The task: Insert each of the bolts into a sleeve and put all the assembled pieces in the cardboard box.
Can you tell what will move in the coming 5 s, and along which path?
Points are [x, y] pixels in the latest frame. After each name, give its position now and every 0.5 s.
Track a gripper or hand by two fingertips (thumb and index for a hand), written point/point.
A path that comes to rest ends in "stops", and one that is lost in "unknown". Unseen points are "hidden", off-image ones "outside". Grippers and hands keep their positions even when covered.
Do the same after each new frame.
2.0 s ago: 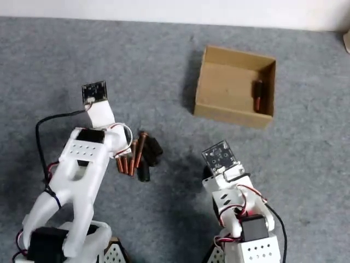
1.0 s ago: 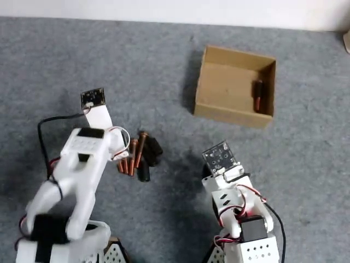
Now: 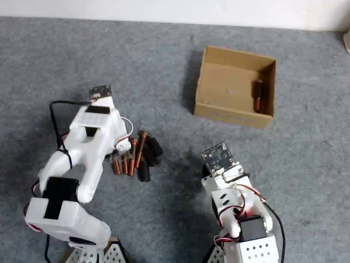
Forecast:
copper bolt: [115, 158] [121, 123] [134, 105] [161, 121] [173, 129] [175, 136] [177, 140] [182, 147] [186, 150] [188, 146] [205, 137]
black sleeve: hidden hidden [188, 150] [182, 150] [180, 151] [183, 150] [185, 150] [185, 150] [186, 149] [187, 145] [205, 137]
left gripper: [110, 157]/[118, 155] [116, 124]/[125, 121] [129, 105]/[138, 103] [155, 116]/[165, 115] [166, 122]/[177, 121] [169, 129]/[180, 127] [171, 132]/[182, 130] [174, 134]/[194, 139] [165, 131]/[188, 138] [137, 118]/[146, 116] [106, 105]/[112, 101]
right gripper: [204, 165]/[213, 161] [192, 157]/[202, 152] [183, 151]/[193, 146] [177, 150]/[187, 144] [174, 150]/[185, 144] [177, 150]/[188, 144] [179, 149]/[190, 143] [179, 149]/[191, 143] [180, 147]/[192, 141] [180, 141]/[193, 136] [198, 135]/[210, 130]

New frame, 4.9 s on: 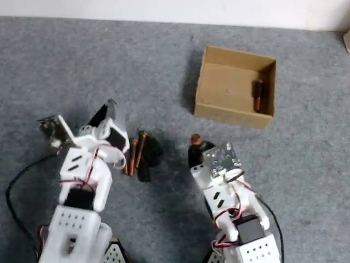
copper bolt: [199, 150] [233, 86] [237, 88] [236, 88] [236, 89] hidden hidden hidden [237, 89] stops
black sleeve: [198, 150] [233, 87] hidden hidden hidden hidden hidden hidden [237, 86] stops
left gripper: [106, 104]/[112, 100] [107, 107]/[112, 105] [107, 106]/[112, 105] [107, 106]/[112, 105] [107, 106]/[112, 105] [108, 107]/[112, 105] [104, 105]/[108, 104] [97, 103]/[101, 101] [90, 101]/[94, 99] stops
right gripper: [191, 146]/[203, 141] [226, 88]/[238, 83] [233, 88]/[243, 85] [231, 88]/[243, 85] [225, 86]/[239, 83] [211, 82]/[226, 78] [191, 96]/[205, 91] [167, 123]/[180, 116] [143, 149]/[154, 141] [144, 153]/[156, 145] [148, 156]/[159, 147]
hand on the right: outside outside [294, 261]/[302, 252] [305, 261]/[319, 253] [312, 260]/[329, 254] outside outside outside outside outside outside

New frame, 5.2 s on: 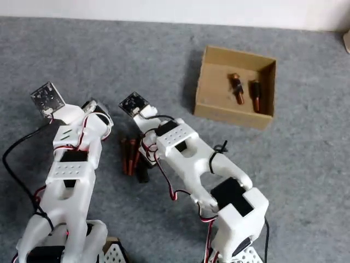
copper bolt: [124, 156] [122, 156] [121, 156] [121, 156] [121, 156] [121, 156] [121, 156] [121, 156] [120, 156] [119, 156] [117, 156]
left gripper: [89, 101]/[94, 100] [88, 100]/[94, 99] [94, 107]/[101, 106] [108, 129]/[118, 128] [121, 149]/[130, 149] [119, 151]/[127, 151] [117, 151]/[133, 153] [114, 150]/[131, 151] [112, 149]/[128, 150] [111, 150]/[125, 151] [111, 152]/[122, 151]
right gripper: [148, 157]/[159, 148] [149, 154]/[158, 147] [165, 151]/[174, 144] [189, 155]/[198, 148] [194, 162]/[203, 155] [195, 163]/[205, 157] stops

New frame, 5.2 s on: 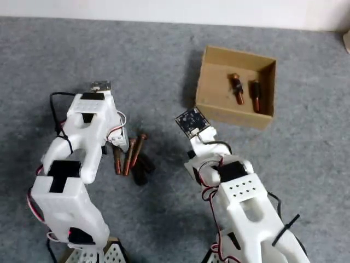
copper bolt: [116, 156] [118, 158] [115, 150] [126, 130] [135, 119] [142, 125] [150, 133] [156, 136] [160, 139] [164, 144] [168, 150]
black sleeve: hidden hidden [188, 157] [175, 160] [162, 160] [164, 155] [169, 150] [170, 150] [172, 151] [171, 154] [171, 156]
left gripper: [111, 152]/[121, 152] [114, 152]/[123, 152] [109, 145]/[119, 144] [119, 124]/[129, 121] [126, 115]/[137, 109] [133, 121]/[144, 116] [142, 127]/[153, 123] [148, 131]/[159, 126] [153, 135]/[163, 130] [157, 138]/[167, 135] [159, 140]/[176, 141]
right gripper: [195, 165]/[204, 158] [195, 165]/[204, 158] [188, 161]/[197, 155] [170, 161]/[179, 154] [155, 162]/[166, 153] [156, 158]/[168, 148] [162, 153]/[174, 144] [163, 153]/[174, 144] [165, 153]/[176, 144] [164, 156]/[175, 146] [164, 157]/[174, 148]

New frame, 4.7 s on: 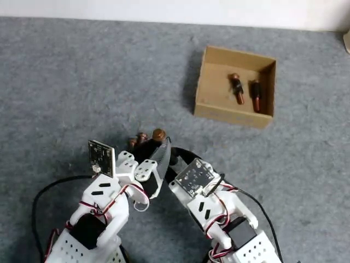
copper bolt: [167, 148] [168, 152] [171, 156] [174, 157] [183, 147] [206, 122] [225, 100] [231, 92] hidden hidden [243, 97]
black sleeve: [171, 156] [171, 156] [172, 156] [173, 156] [182, 147] [205, 122] hidden hidden hidden hidden [243, 94]
copper bolt with black sleeve: [256, 96] [256, 96] [256, 96] [256, 96] [256, 96] [256, 96] hidden hidden hidden hidden [264, 96]
left gripper: [159, 140]/[169, 138] [159, 141]/[181, 143] [154, 137]/[182, 140] [136, 126]/[156, 128] [116, 119]/[125, 118] [108, 115]/[114, 113] [103, 113]/[107, 110] stops
right gripper: [164, 157]/[174, 148] [164, 157]/[174, 148] [164, 157]/[175, 147] [165, 156]/[176, 147] [174, 147]/[186, 138] [198, 123]/[210, 117] [218, 100]/[230, 96] [226, 93]/[237, 90] [227, 94]/[242, 91] [233, 86]/[247, 84] [227, 92]/[241, 88]
hand on the right: outside outside outside outside outside outside [306, 262]/[314, 258] [292, 262]/[297, 255] [290, 262]/[296, 257] outside outside

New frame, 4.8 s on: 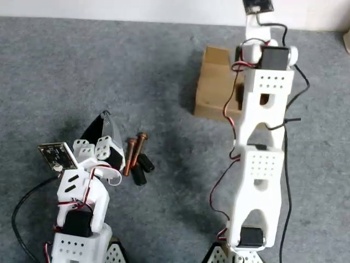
left gripper: [103, 113]/[107, 111] [96, 113]/[100, 110] [91, 113]/[96, 110] [80, 113]/[85, 110] [75, 113]/[79, 111] [71, 114]/[74, 111] [71, 114]/[74, 111] [71, 114]/[74, 111] [71, 114]/[74, 111] [95, 119]/[108, 115] [118, 137]/[130, 136]
right gripper: [247, 70]/[261, 69] [199, 125]/[211, 117] [157, 173]/[167, 162] [139, 173]/[150, 163] [136, 172]/[147, 162] [135, 171]/[146, 161] [139, 169]/[150, 160] [139, 168]/[149, 160] [139, 168]/[149, 161] [173, 145]/[183, 138] [189, 164]/[198, 157]

